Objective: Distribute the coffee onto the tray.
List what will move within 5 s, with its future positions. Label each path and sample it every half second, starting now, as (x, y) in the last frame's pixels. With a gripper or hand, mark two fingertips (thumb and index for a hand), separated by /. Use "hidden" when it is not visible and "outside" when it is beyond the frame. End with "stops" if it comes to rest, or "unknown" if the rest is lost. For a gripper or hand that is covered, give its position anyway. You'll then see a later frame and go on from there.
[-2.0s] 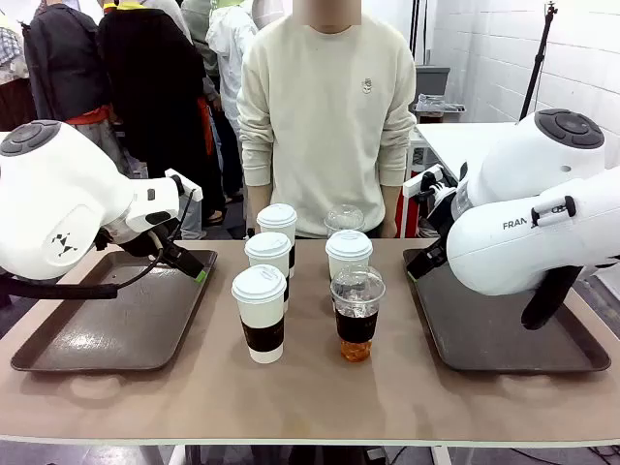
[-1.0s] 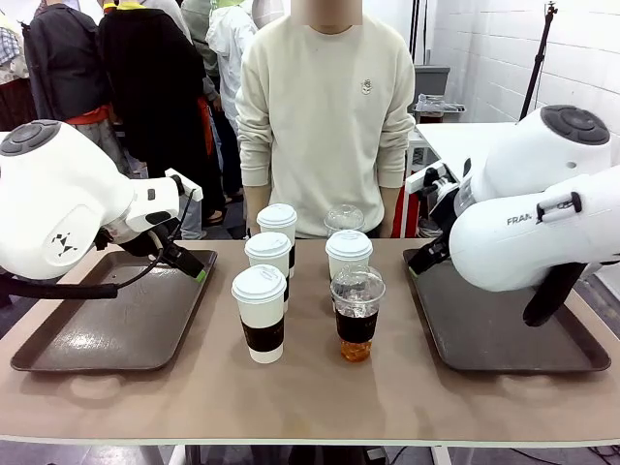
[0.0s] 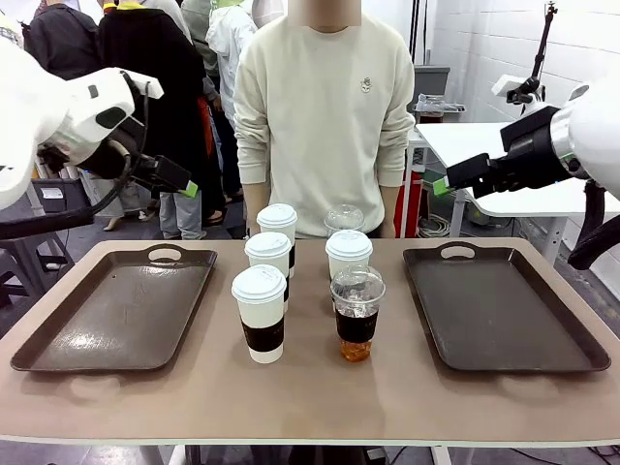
white lidded paper cup: (261, 314) (261, 314) (261, 314) (261, 314) (261, 314) (244, 302) (201, 272) (158, 242) (133, 235) (120, 243) (117, 245)
left gripper: (195, 192)/(189, 192) (172, 193)/(166, 194) stops
right gripper: (434, 188)/(439, 190) (438, 201)/(443, 201) (437, 206)/(442, 207) (438, 207)/(443, 208) (437, 235)/(445, 223) (437, 254)/(449, 223) (429, 263)/(437, 230) (421, 272)/(425, 236) (417, 283)/(418, 245) (416, 296)/(413, 257) (412, 302)/(407, 264)
hand on the left: (263, 237)/(258, 251) (263, 235)/(258, 249) (264, 232)/(259, 245) (265, 192)/(264, 203) (272, 209)/(250, 219) (274, 255)/(233, 273) (227, 234)/(185, 247) (180, 213)/(137, 220) (163, 203)/(130, 209) (166, 201)/(149, 209) (270, 199)/(259, 201)
hand on the right: (379, 240)/(384, 253) (379, 240)/(384, 253) (380, 240)/(385, 253) (381, 239)/(385, 252) (380, 236)/(384, 248) (381, 233)/(384, 245) (383, 235)/(386, 247) (385, 237)/(388, 248) (387, 238)/(392, 250) (391, 239)/(395, 251) (393, 240)/(398, 252)

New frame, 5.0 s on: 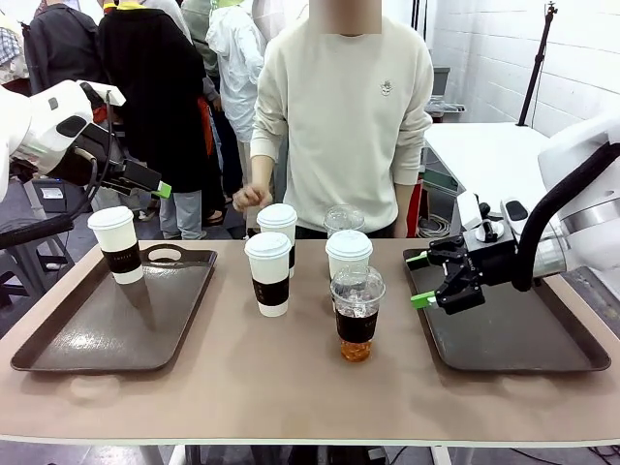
white lidded paper cup: (278, 241) (278, 241) (278, 241) (278, 241) (278, 241) (278, 241) (278, 241) (278, 241) (271, 232) (263, 222) (207, 217)
clear iced coffee cup: (356, 313) (356, 313) (356, 313) (356, 313) (356, 313) (356, 313) (356, 313) (356, 313) (367, 306) (377, 299) (419, 281)
right gripper: (412, 302)/(407, 264) (403, 320)/(396, 279) (393, 325)/(387, 286) (385, 329)/(379, 292) (378, 330)/(373, 293) (368, 328)/(366, 292) (360, 330)/(359, 295) (352, 332)/(352, 298) (360, 323)/(360, 294) (369, 314)/(368, 290) (409, 295)/(406, 273)
hand on the left: (270, 199)/(259, 201) (272, 235)/(265, 244) (273, 236)/(265, 246) (271, 237)/(263, 249) (266, 237)/(260, 251) (267, 221)/(258, 233) (286, 215)/(257, 224) (305, 208)/(257, 215) (295, 203)/(251, 204) (285, 198)/(246, 193) (230, 190)/(185, 188)
hand on the right: (393, 240)/(398, 252) (394, 241)/(399, 254) (392, 241)/(397, 254) (388, 241)/(393, 254) (381, 241)/(386, 254) stops

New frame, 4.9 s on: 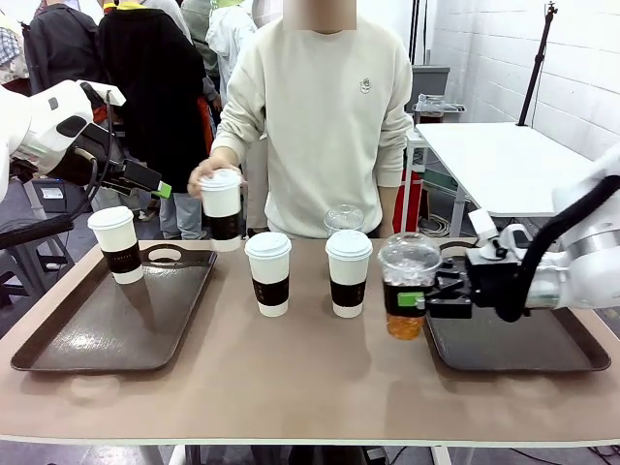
white lidded paper cup: (223, 209) (144, 249) (95, 275) (91, 277) stops
clear iced coffee cup: (408, 285) (463, 264) (484, 264) (484, 265) (495, 256) (509, 245) (520, 236) (514, 236) (507, 236) (502, 241) (501, 243)
right gripper: (398, 299)/(396, 277) (450, 277)/(447, 256) (471, 275)/(467, 254) (472, 276)/(468, 255) (482, 266)/(480, 247) (495, 253)/(494, 236) (504, 244)/(505, 227) (499, 243)/(500, 227) (493, 243)/(495, 227) (489, 246)/(491, 231) (487, 249)/(490, 234)
hand on the left: (245, 182)/(201, 180) (168, 224)/(118, 218) (114, 254)/(67, 243) (107, 258)/(60, 244) (159, 238)/(122, 228) (225, 211)/(201, 207) (287, 193)/(278, 197) (293, 217)/(285, 225) (290, 235)/(275, 243) (287, 220)/(255, 227) (290, 226)/(247, 229)
hand on the right: (378, 240)/(383, 253) (378, 239)/(383, 251) (376, 237)/(381, 248) (376, 237)/(381, 249) (381, 239)/(386, 251) (387, 241)/(391, 253) (391, 242)/(396, 255) (388, 241)/(393, 253) (385, 239)/(390, 252) (382, 238)/(387, 250) (380, 236)/(384, 248)

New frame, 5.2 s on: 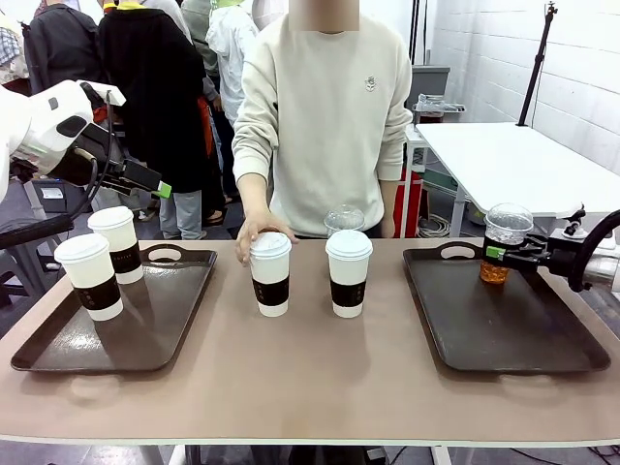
white lidded paper cup: (269, 273) (252, 265) (186, 258) (153, 277) (146, 281) stops
right gripper: (487, 251)/(490, 234) (493, 254)/(499, 233) (501, 259)/(507, 241) (506, 271)/(512, 256) (495, 280)/(501, 265) (480, 289)/(485, 273) (468, 291)/(473, 273) (460, 290)/(465, 272) (460, 290)/(465, 272) (456, 285)/(460, 268) (444, 277)/(448, 260)
hand on the left: (295, 241)/(251, 239) (277, 235)/(229, 237) (212, 228)/(161, 222) (181, 252)/(129, 247) (217, 228)/(181, 230) (270, 192)/(255, 202) (293, 196)/(286, 206) (298, 213)/(294, 219) (286, 225)/(282, 231) (288, 199)/(283, 208) (293, 175)/(288, 185)
hand on the right: (380, 235)/(384, 247) (380, 236)/(384, 247) (379, 236)/(384, 248) (379, 236)/(383, 248) (384, 238)/(388, 250) (391, 240)/(396, 251) (392, 241)/(396, 254) (390, 242)/(395, 255) (383, 239)/(387, 251) (373, 234)/(377, 244) (372, 232)/(376, 243)

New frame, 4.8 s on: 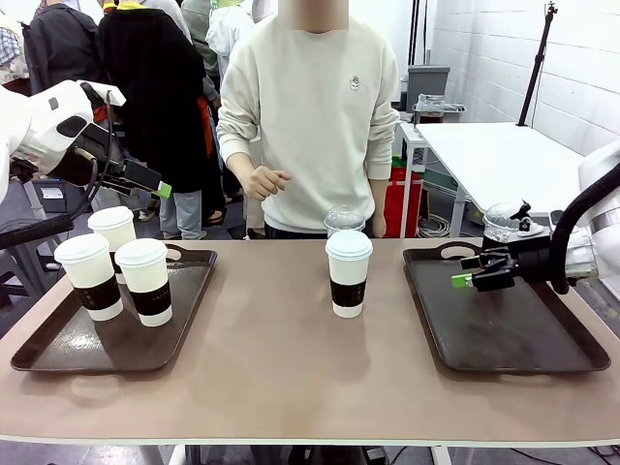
white lidded paper cup: (349, 273) (349, 273) (349, 273) (349, 273) (348, 267) (312, 245) (276, 223) (228, 202) (177, 207) (164, 240) (162, 247)
right gripper: (452, 282)/(456, 264) (431, 270)/(435, 253) (418, 263)/(422, 245) (418, 264)/(422, 246) (420, 267)/(424, 249) (422, 269)/(426, 250) (423, 270)/(427, 252) (423, 271)/(427, 253) (416, 269)/(418, 251) (398, 261)/(400, 242) (386, 254)/(387, 235)
hand on the left: (291, 177)/(285, 188) (296, 171)/(292, 181) (343, 213)/(329, 239) (364, 247)/(353, 266) (364, 239)/(352, 259) (327, 213)/(308, 233) (290, 186)/(265, 206) (245, 166)/(210, 180) (201, 183)/(155, 177) (187, 216)/(148, 216) (190, 226)/(141, 221)
hand on the right: (371, 232)/(375, 243) (374, 232)/(378, 243) (372, 230)/(376, 240) (370, 228)/(373, 239) (370, 231)/(374, 242) (375, 234)/(379, 245) (379, 237)/(384, 248) (386, 239)/(391, 251) (392, 239)/(397, 252) stops

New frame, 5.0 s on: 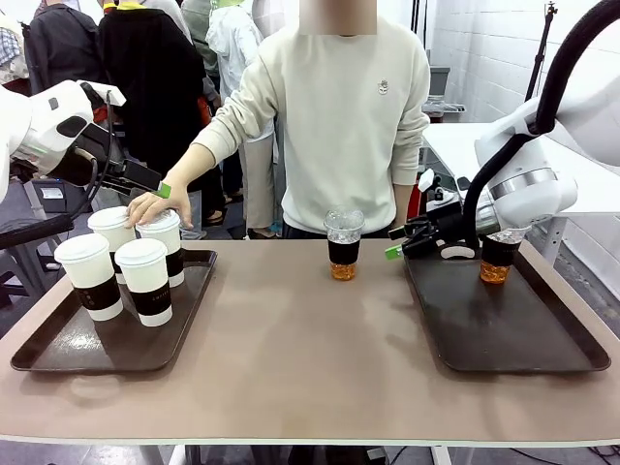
right gripper: (386, 254)/(387, 235) (377, 253)/(378, 235) (371, 253)/(372, 237) (370, 254)/(371, 238) (370, 254)/(371, 237) (369, 253)/(370, 237) (366, 251)/(364, 233) (359, 247)/(356, 231) (355, 249)/(352, 232) (351, 253)/(349, 235) (347, 257)/(345, 238)
hand on the left: (190, 226)/(141, 221) (270, 206)/(247, 209) (315, 193)/(308, 201) (304, 198)/(299, 206) (285, 215)/(280, 223) (270, 236)/(263, 244) (269, 238)/(262, 249) (268, 238)/(260, 251) stops
hand on the right: (391, 239)/(396, 252) (396, 241)/(400, 254) (397, 243)/(402, 255) (394, 243)/(399, 256) (387, 243)/(392, 255) (379, 241)/(384, 253) (378, 238)/(383, 250) (375, 234)/(380, 246) stops

